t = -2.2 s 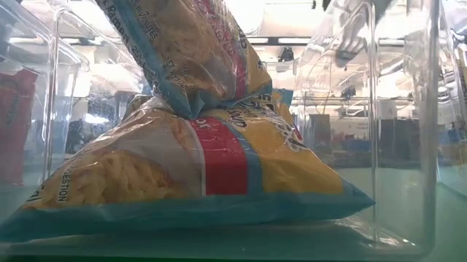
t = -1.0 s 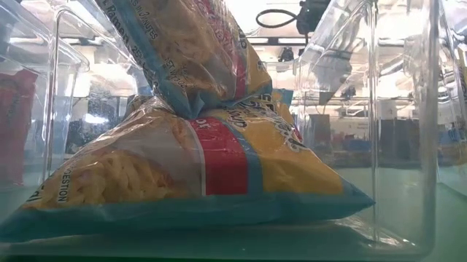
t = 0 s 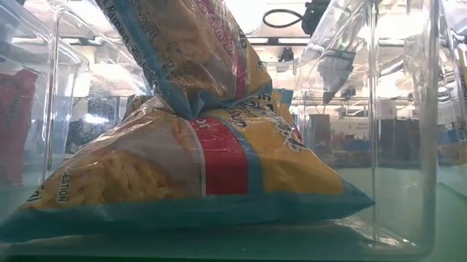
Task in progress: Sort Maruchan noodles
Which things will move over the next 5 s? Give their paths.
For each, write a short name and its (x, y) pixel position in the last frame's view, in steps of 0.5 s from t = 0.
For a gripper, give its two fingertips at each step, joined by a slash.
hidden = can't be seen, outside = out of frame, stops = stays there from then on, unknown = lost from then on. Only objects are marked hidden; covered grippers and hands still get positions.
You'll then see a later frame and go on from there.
right gripper: (323, 103)/(326, 103) (322, 103)/(326, 103) (319, 104)/(324, 105) (304, 109)/(315, 112) (290, 115)/(306, 119) (270, 127)/(296, 132) (255, 131)/(281, 136) (248, 135)/(274, 140) (244, 137)/(269, 142) (241, 138)/(266, 143) (241, 139)/(265, 144)

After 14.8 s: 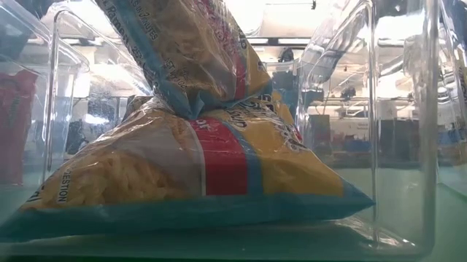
yellow and blue noodle packet: hidden hidden hidden hidden hidden hidden (281, 95) hidden hidden (462, 47) (459, 113)
right gripper: (244, 138)/(263, 143) (244, 140)/(260, 143) (245, 140)/(258, 143) (247, 140)/(256, 143) (248, 140)/(254, 143) (257, 129)/(263, 131) (280, 84)/(287, 87) outside outside outside outside

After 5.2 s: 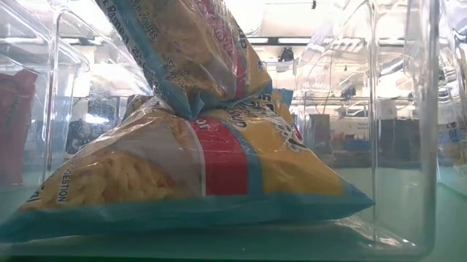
right gripper: outside outside (380, 26)/(387, 66) (378, 49)/(378, 76) (372, 63)/(376, 85) (360, 78)/(374, 94) stops
left gripper: outside outside (99, 39)/(86, 60) (125, 61)/(114, 85) (136, 68)/(137, 86) (139, 74)/(142, 91) (133, 95)/(131, 109) (128, 98)/(125, 111) (129, 84)/(127, 99) (131, 70)/(128, 86) (122, 66)/(120, 69)

